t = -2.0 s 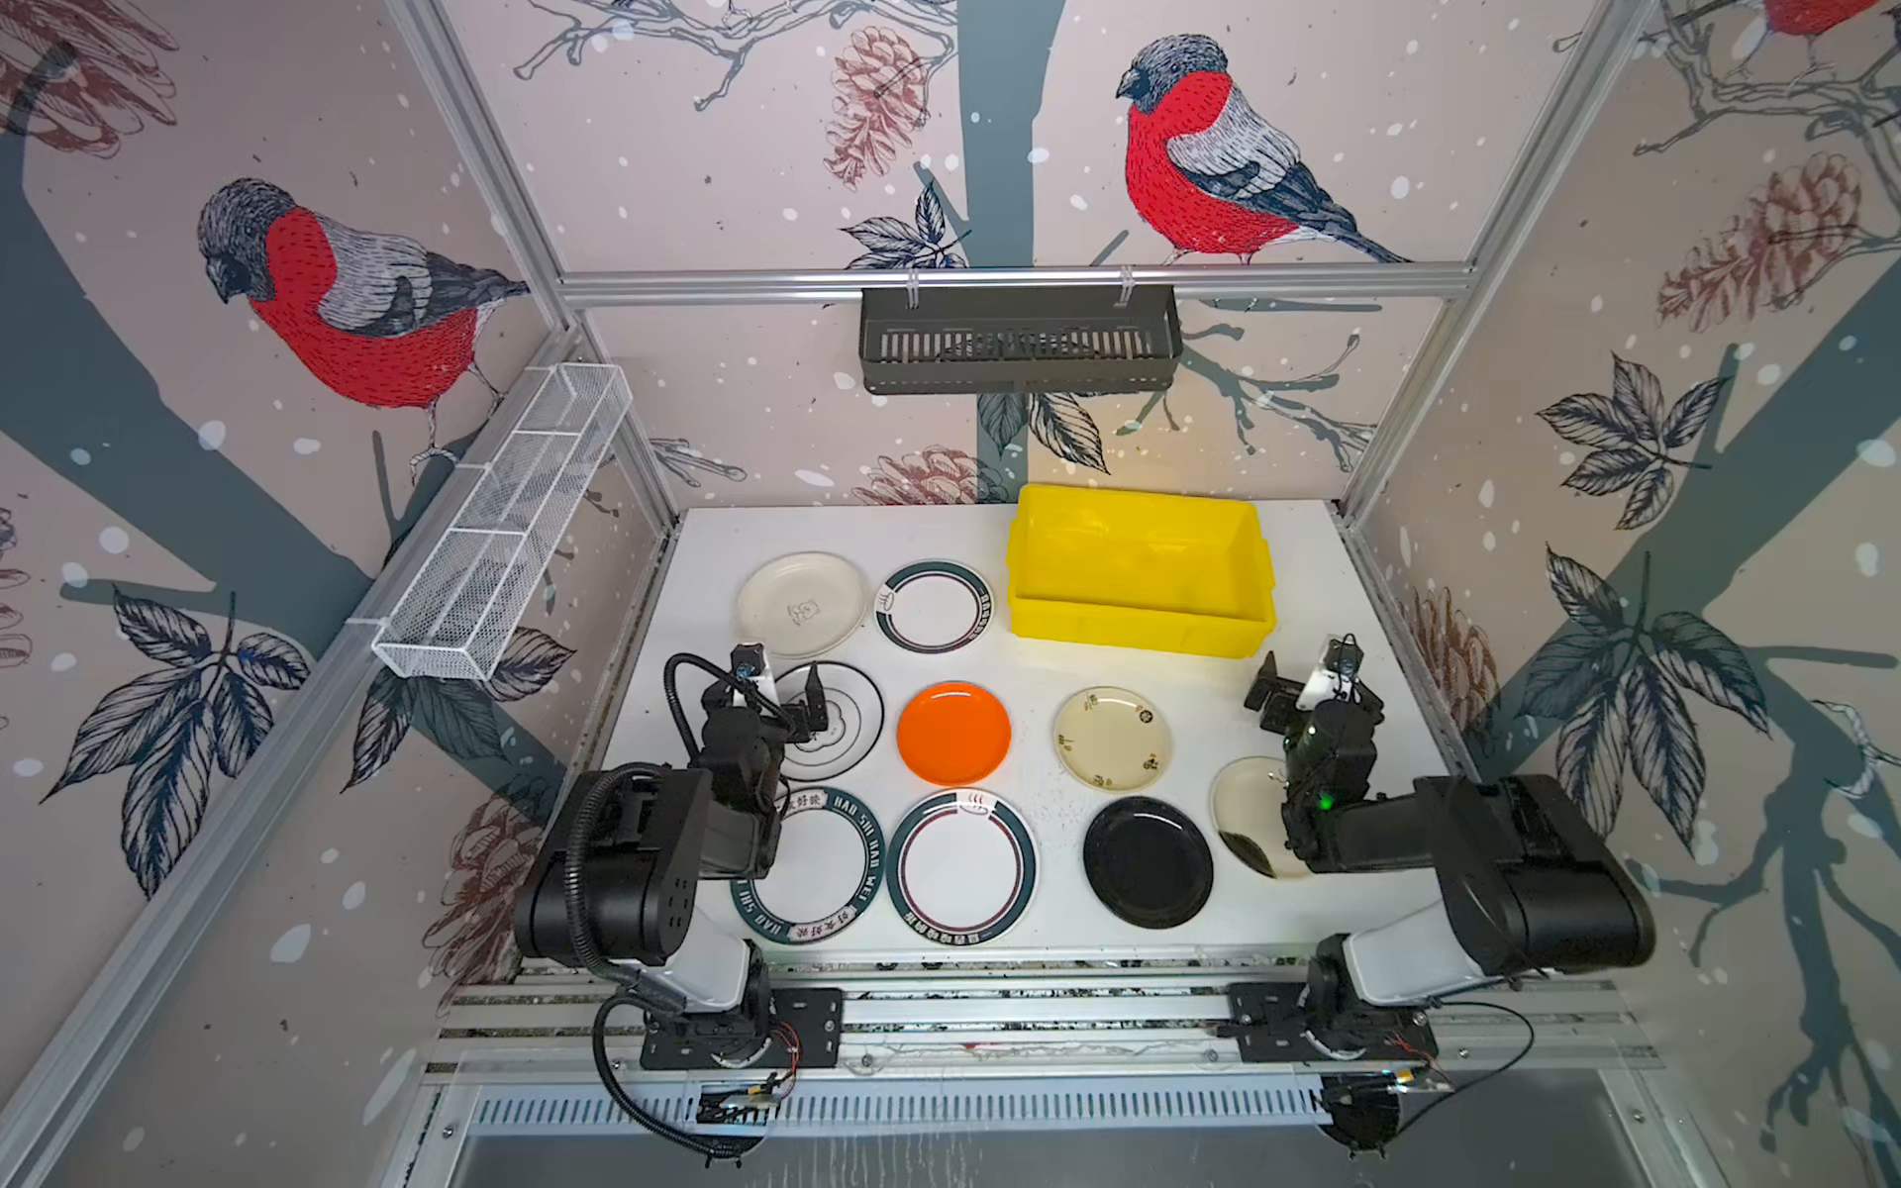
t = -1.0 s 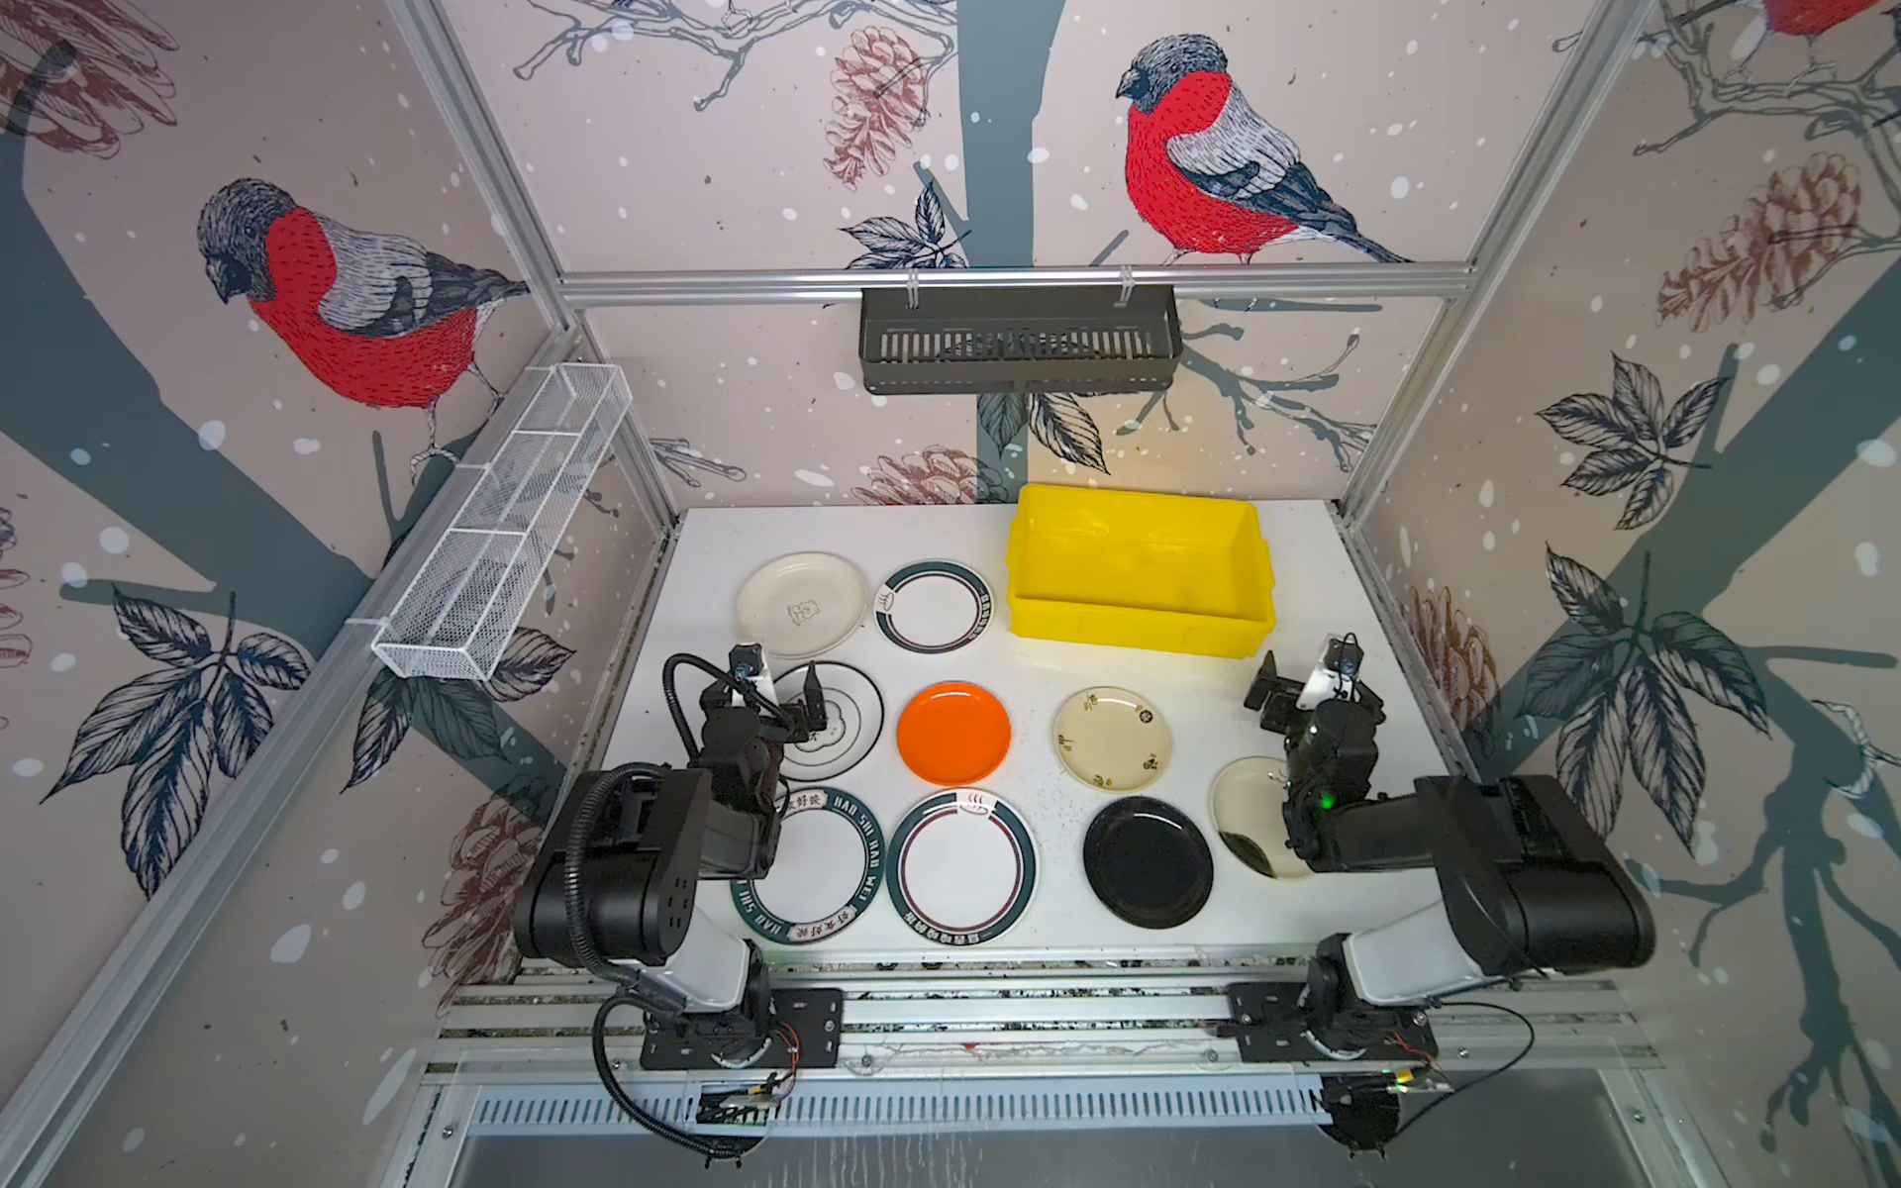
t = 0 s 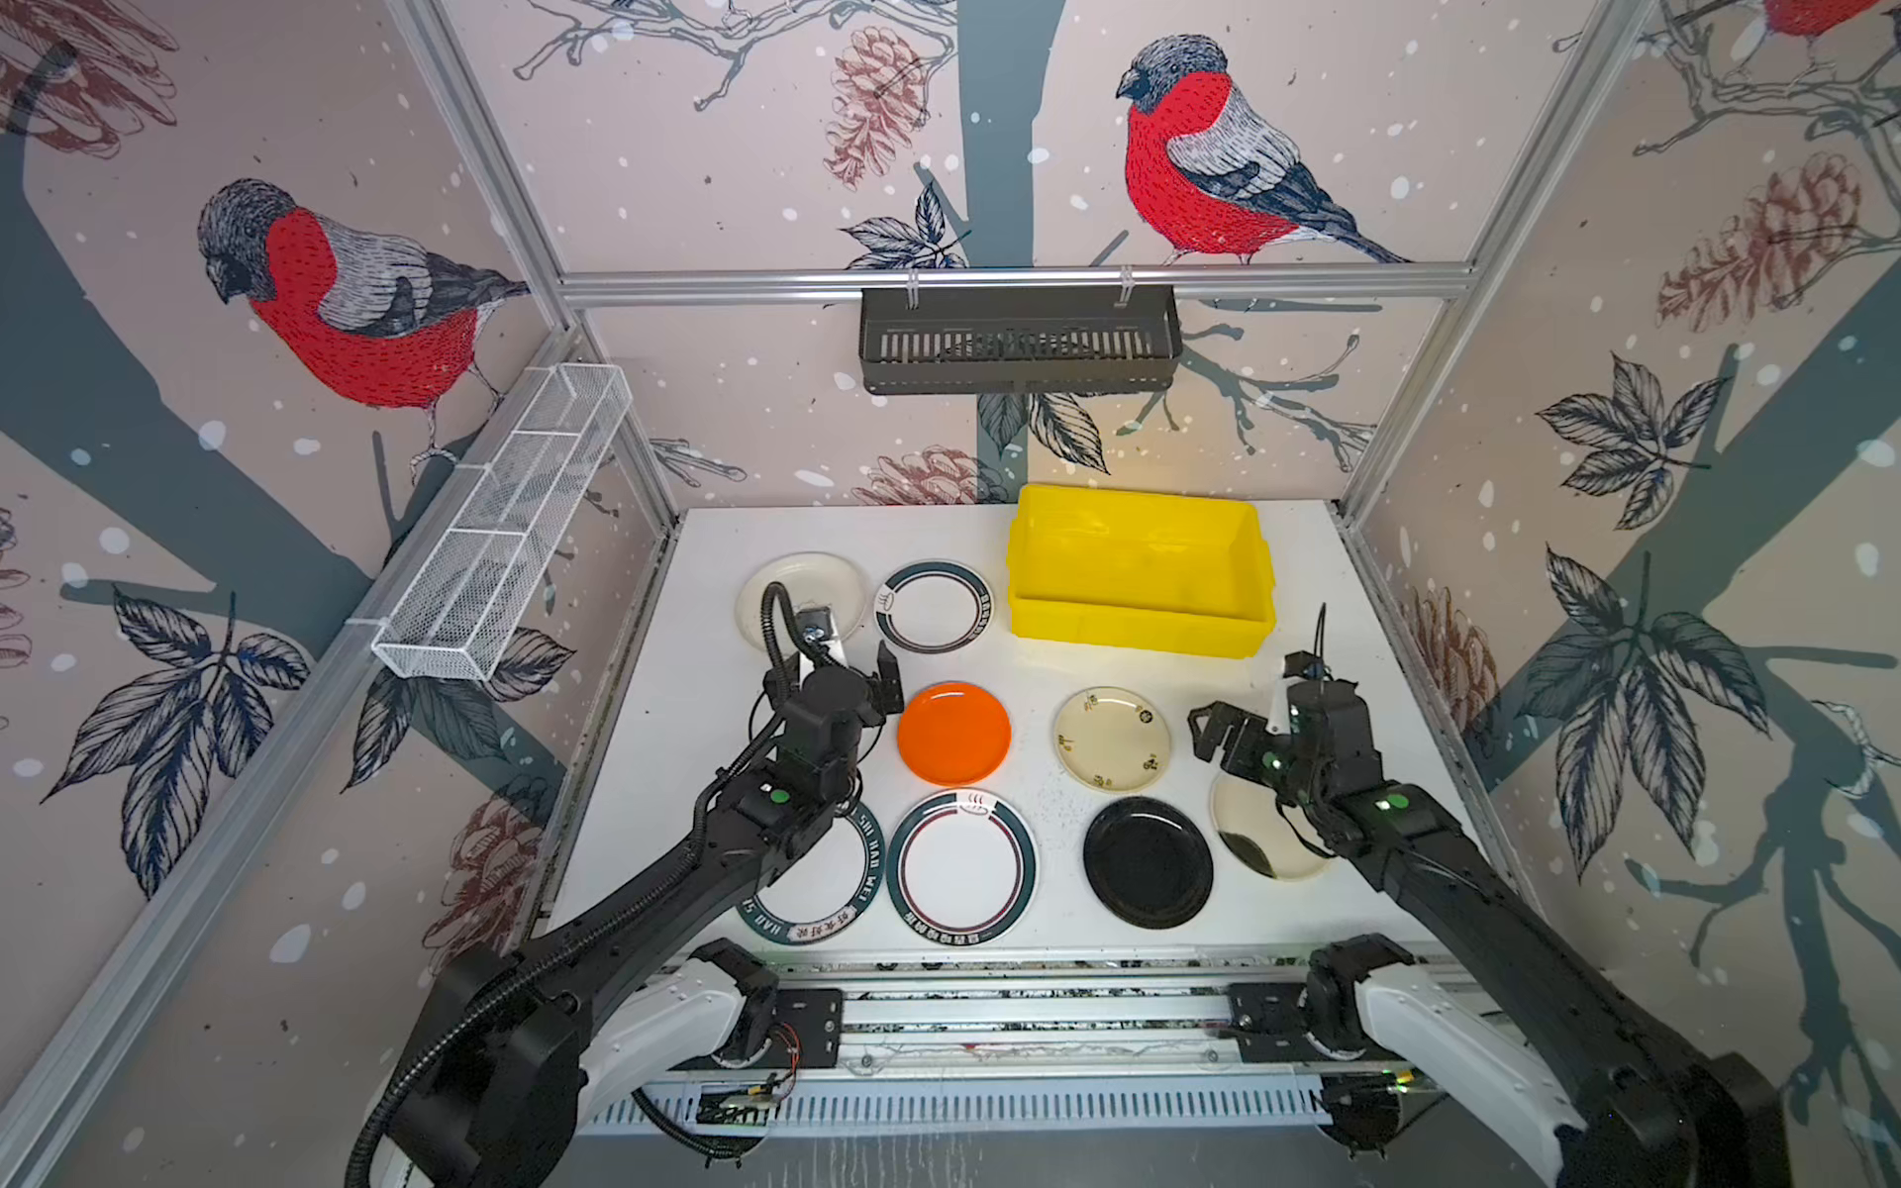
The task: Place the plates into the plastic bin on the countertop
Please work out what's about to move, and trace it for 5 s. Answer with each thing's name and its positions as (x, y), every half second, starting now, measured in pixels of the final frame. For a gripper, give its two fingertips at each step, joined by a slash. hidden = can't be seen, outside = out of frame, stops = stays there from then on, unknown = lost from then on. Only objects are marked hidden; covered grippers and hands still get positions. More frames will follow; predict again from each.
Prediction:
black plate: (1146, 861) (1146, 861) (1146, 861) (1141, 859) (1133, 858) (1127, 856) (1123, 851) (1127, 834) (1138, 785) (1144, 677) (1108, 546)
robot's left gripper: (800, 654)/(880, 645) (845, 678)/(922, 682) (866, 680)/(940, 690) (886, 683)/(957, 698) (891, 678)/(961, 694) (892, 680)/(962, 696) (893, 682)/(962, 698) (892, 683)/(962, 699) (891, 682)/(961, 699) (909, 684)/(976, 707) (932, 689)/(992, 721)
robot's right gripper: (1192, 713)/(1252, 737) (1155, 813)/(1215, 840) (1160, 846)/(1217, 878) (1163, 863)/(1193, 883) (1162, 865)/(1181, 880) (1170, 867)/(1179, 873) (1173, 867)/(1175, 868) (1175, 854)/(1177, 855) (1187, 811)/(1188, 813) (1194, 694)/(1196, 696) (1160, 556)/(1162, 557)

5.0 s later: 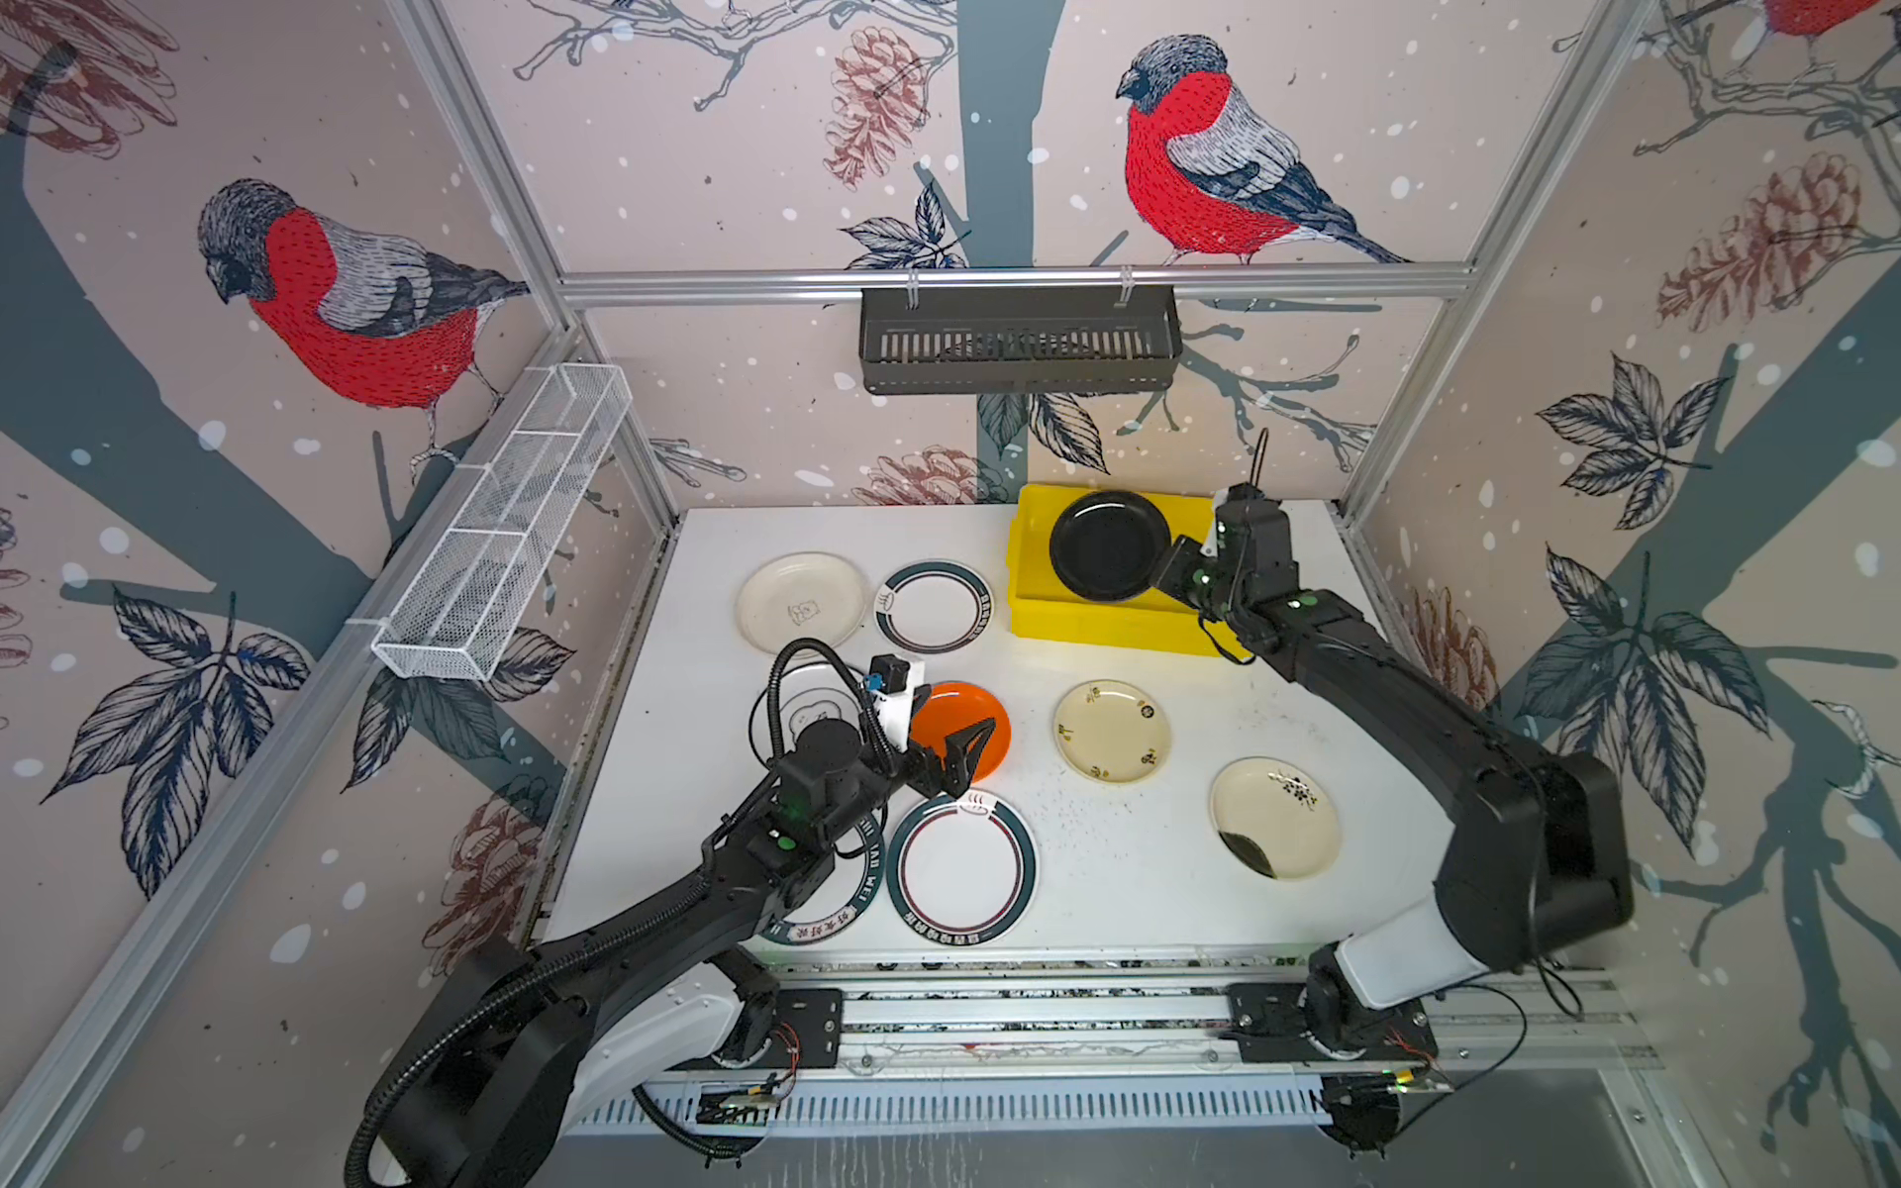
black plate: (1108, 546) (1087, 529) (1078, 546) (1075, 561) stops
robot's right gripper: (1160, 556)/(1162, 557) (1137, 531)/(1139, 532) (1125, 544)/(1127, 545) (1117, 554)/(1119, 555) (1111, 559)/(1122, 564) (1110, 555)/(1137, 565) (1171, 574)/(1210, 586) (1207, 711)/(1270, 743) (1185, 743)/(1246, 778) (1172, 742)/(1228, 778) (1163, 728)/(1213, 765)

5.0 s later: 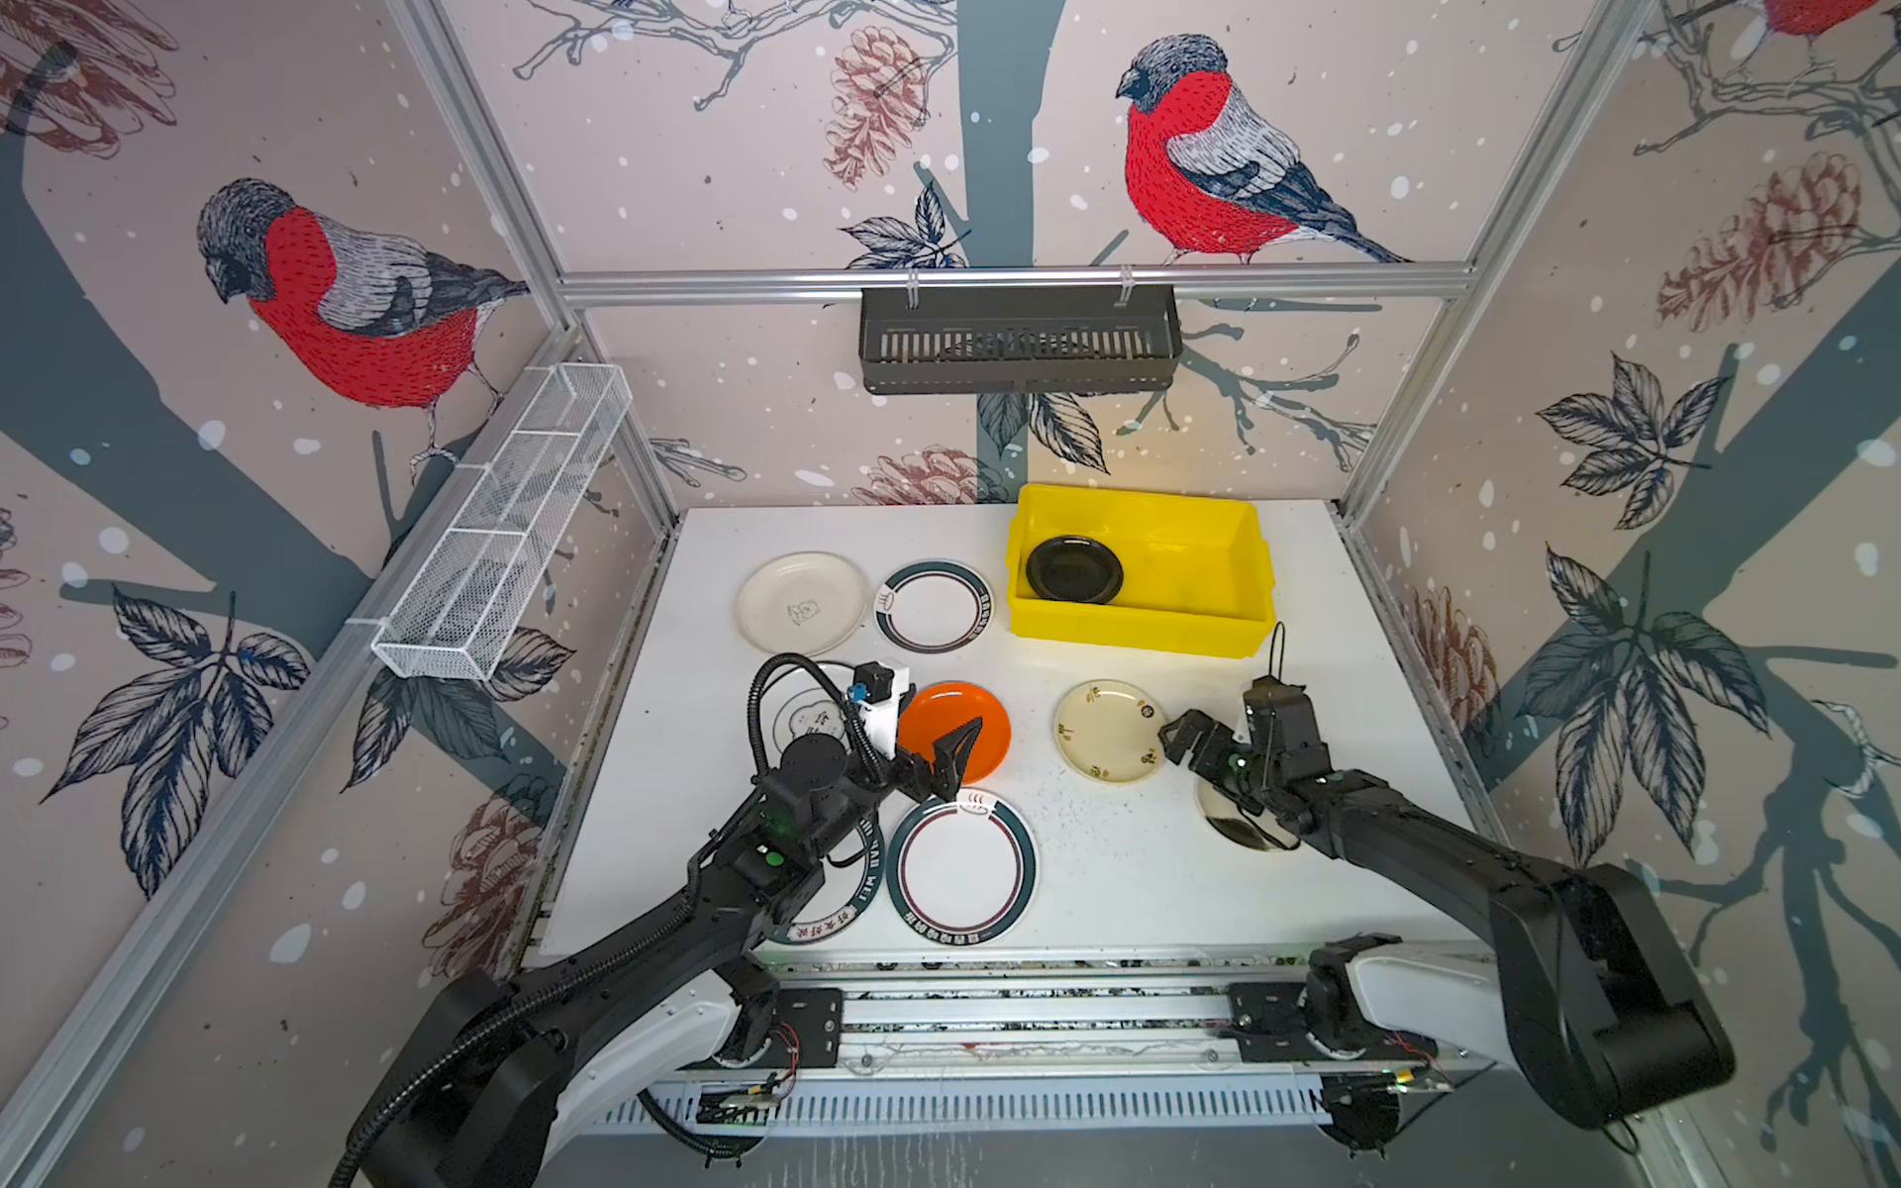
cream plate with dark patch: (1256, 793) (1236, 778) (1227, 769) (1227, 772) (1224, 772) (1221, 772) (1216, 762) (1230, 755) (1269, 721) (1269, 655) (1206, 597)
robot's right gripper: (1163, 728)/(1213, 765) (1159, 712)/(1204, 749) (1153, 696)/(1196, 733) (1203, 688)/(1250, 728) (1243, 753)/(1297, 802) (1248, 772)/(1274, 797) (1262, 787)/(1265, 791) (1278, 778)/(1279, 780) (1320, 751)/(1322, 753) (1327, 684)/(1328, 685) (1261, 619)/(1262, 620)

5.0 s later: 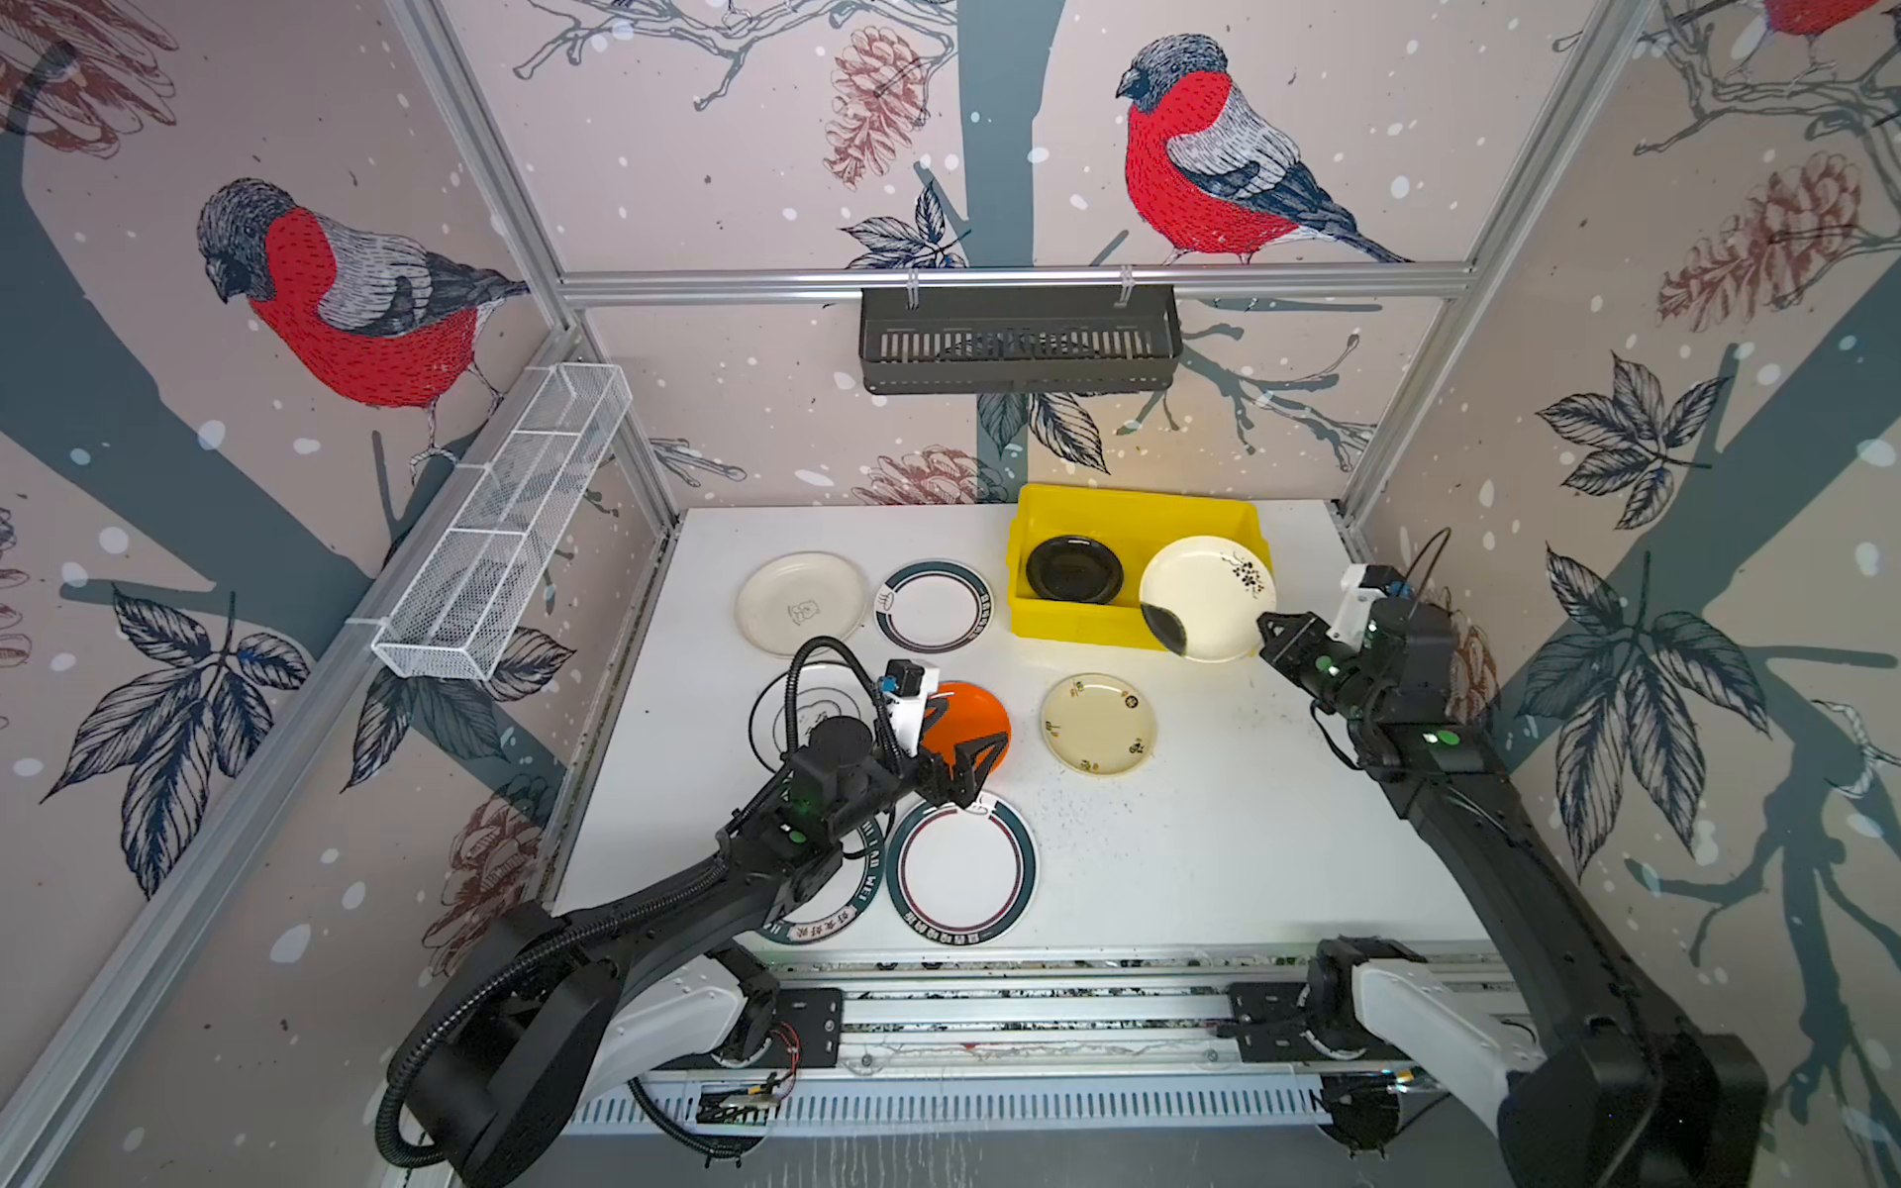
cream plate with dark patch: (1206, 597) (1150, 558) (1129, 532) (1097, 553) (1080, 562) stops
robot's left gripper: (950, 704)/(1005, 738) (957, 703)/(1010, 740) (944, 665)/(1003, 700) (936, 652)/(998, 684) (925, 651)/(990, 681) (926, 652)/(991, 681) (927, 653)/(992, 682) (902, 664)/(971, 681) (888, 695)/(954, 701) (921, 708)/(984, 714) (975, 702)/(1033, 712)
robot's right gripper: (1261, 619)/(1262, 620) (1203, 569)/(1204, 570) (1179, 530)/(1180, 531) (1139, 547)/(1141, 548) (1124, 554)/(1127, 555) (1115, 551)/(1125, 555) (1088, 540)/(1137, 556) (1136, 526)/(1196, 543) (1162, 579)/(1226, 600) (1146, 702)/(1203, 721) (1136, 731)/(1186, 754)

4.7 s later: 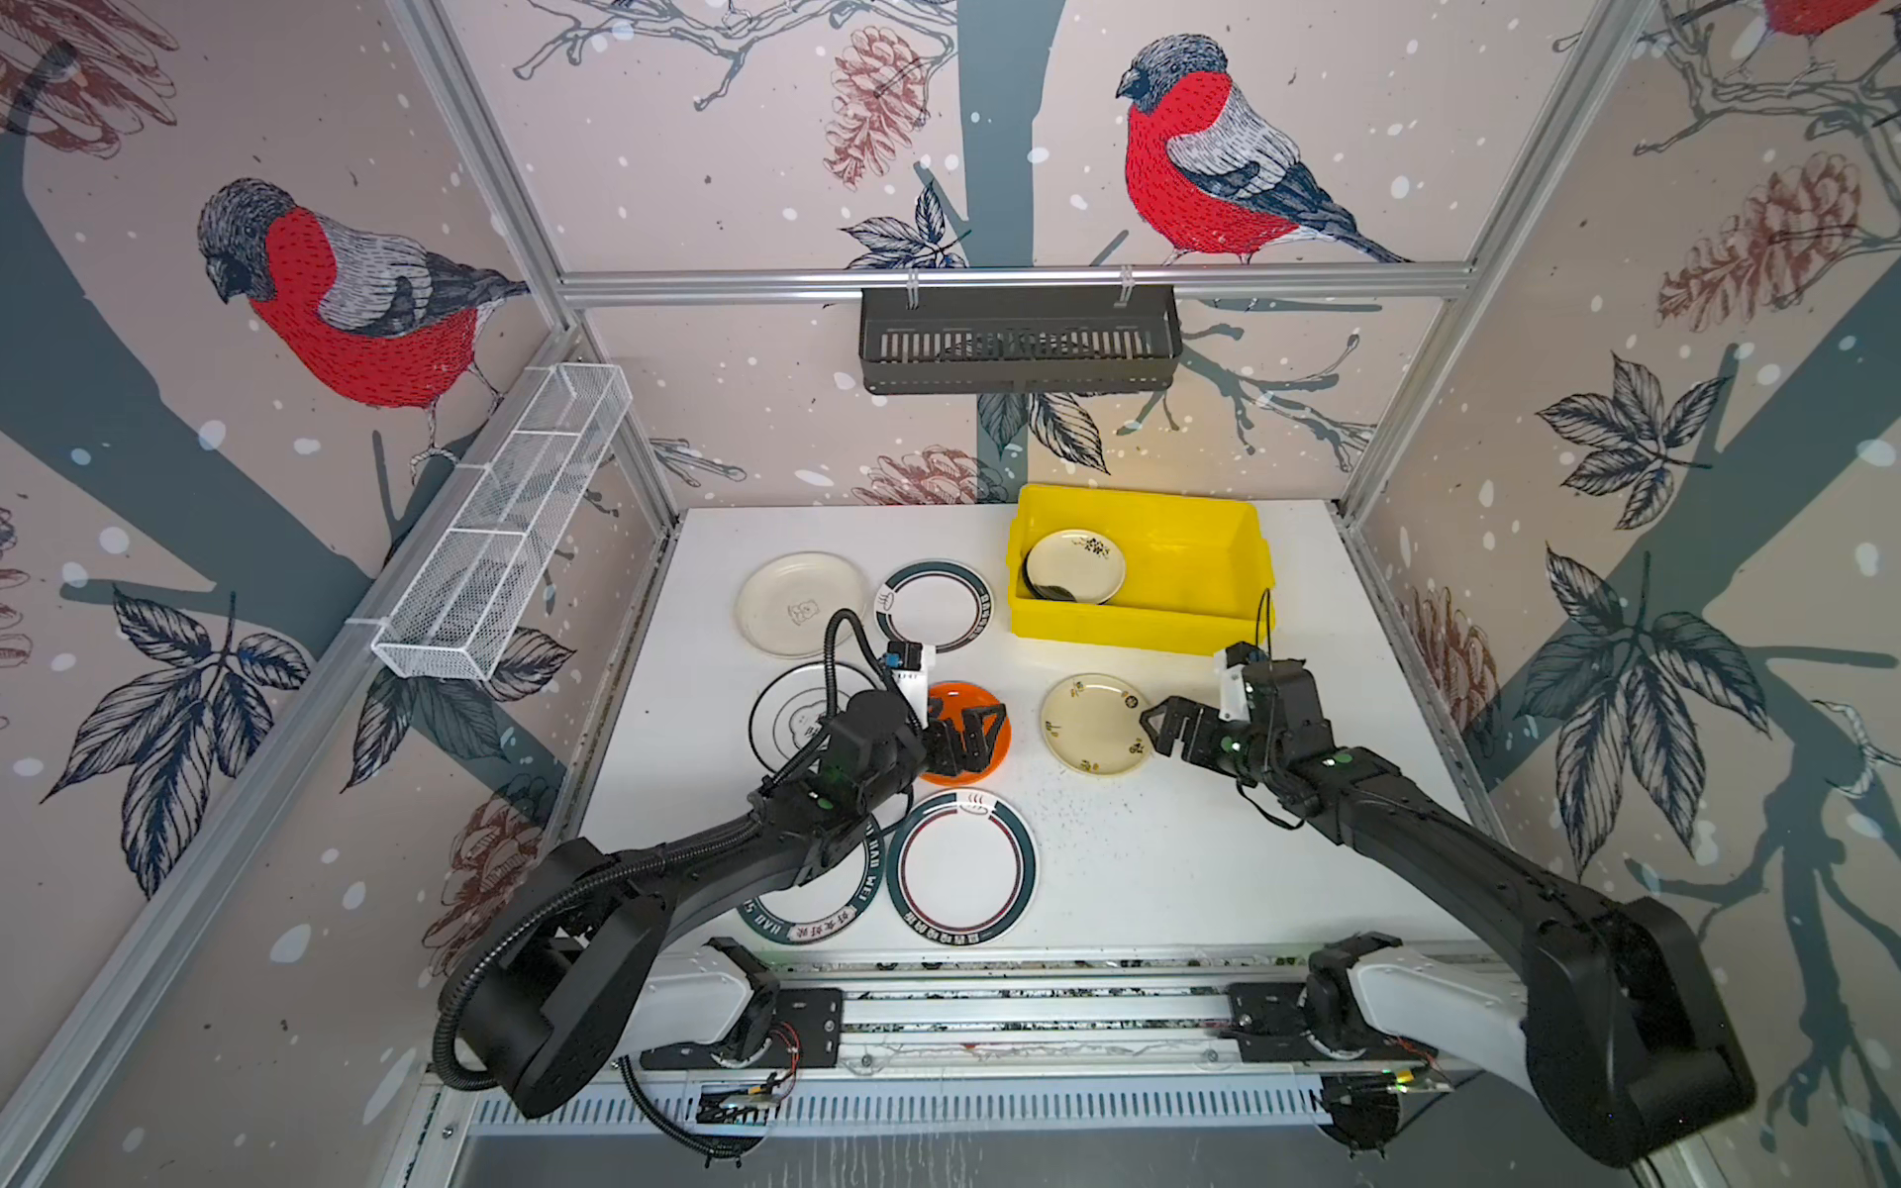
beige plate with small motifs: (1096, 722) (1096, 722) (1096, 722) (1093, 720) (1098, 703) (1105, 677) (1101, 618) (1098, 558) (1093, 536) (1086, 544) (1077, 556)
robot's left gripper: (944, 702)/(1003, 710) (986, 707)/(1042, 717) (991, 700)/(1046, 709) (986, 699)/(1042, 708) (978, 689)/(1033, 698) (958, 671)/(1020, 682) (922, 670)/(989, 684) (900, 673)/(971, 688) (891, 677)/(964, 690) stops
robot's right gripper: (1143, 714)/(1197, 734) (1133, 732)/(1173, 753) (1134, 734)/(1148, 742) (1138, 734)/(1140, 735) (1147, 722)/(1149, 723) (1156, 691)/(1157, 692) (1156, 614)/(1157, 614) (1150, 558)/(1151, 558) (1151, 537)/(1152, 537) (1134, 544)/(1136, 544) (1122, 556)/(1125, 557)

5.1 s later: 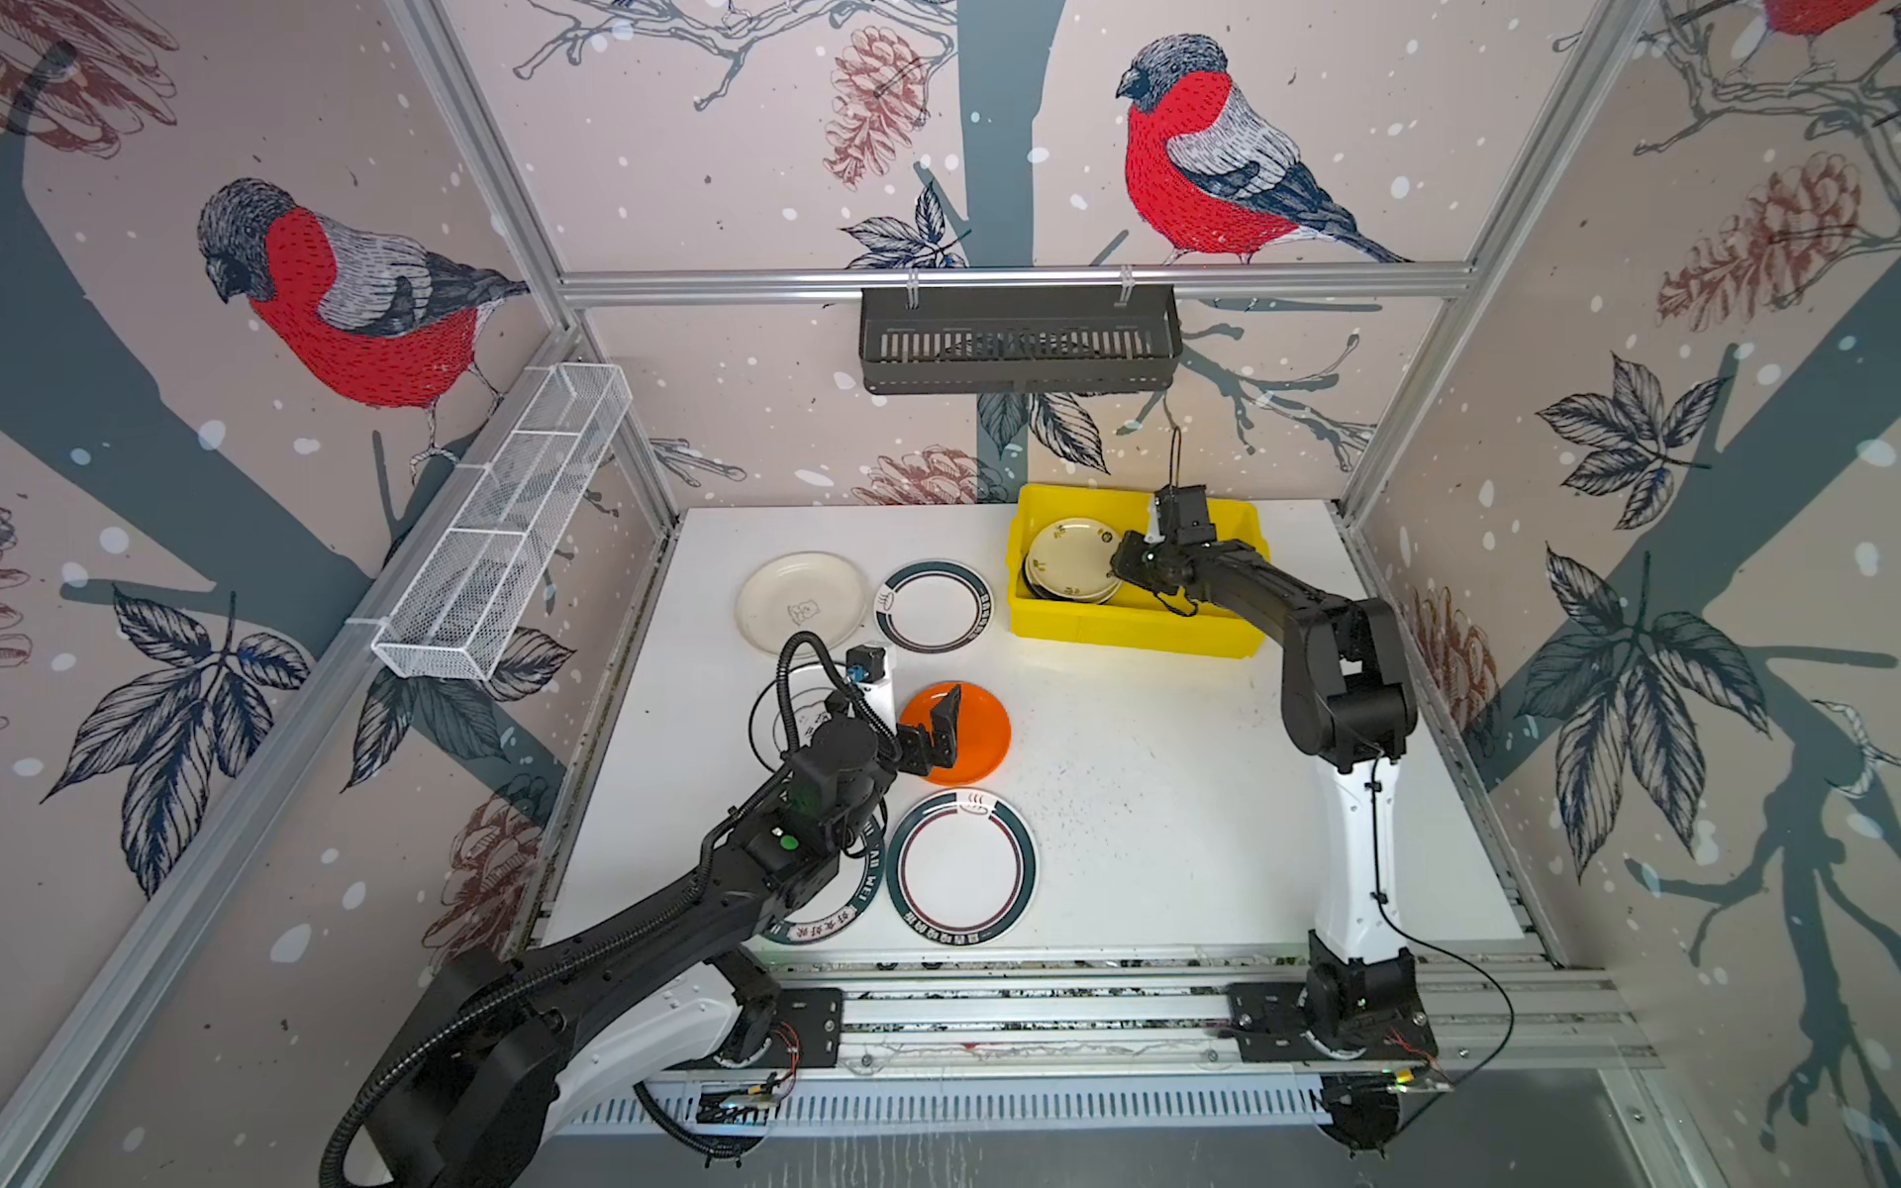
white plate with green and red rim: (959, 867) (959, 867) (959, 867) (959, 867) (959, 867) (959, 867) (959, 871) (974, 861) (1025, 799) (1082, 702) (1112, 600)
robot's left gripper: (884, 677)/(957, 690) (879, 677)/(953, 689) (871, 697)/(944, 702) (871, 766)/(941, 765) (880, 773)/(948, 770) (888, 760)/(955, 757) (890, 762)/(956, 760) (890, 763)/(956, 760) (890, 759)/(956, 756) (898, 735)/(966, 739) (915, 707)/(983, 720)
robot's right gripper: (1118, 554)/(1130, 560) (1115, 543)/(1156, 560) (1126, 543)/(1175, 558) (1049, 714)/(1095, 716) (1030, 800)/(1051, 797) (1020, 829)/(1033, 826) (1018, 830)/(1019, 829) (1025, 824)/(1026, 824) (1083, 772)/(1084, 773) (1156, 689)/(1158, 689) (1174, 591)/(1176, 591)

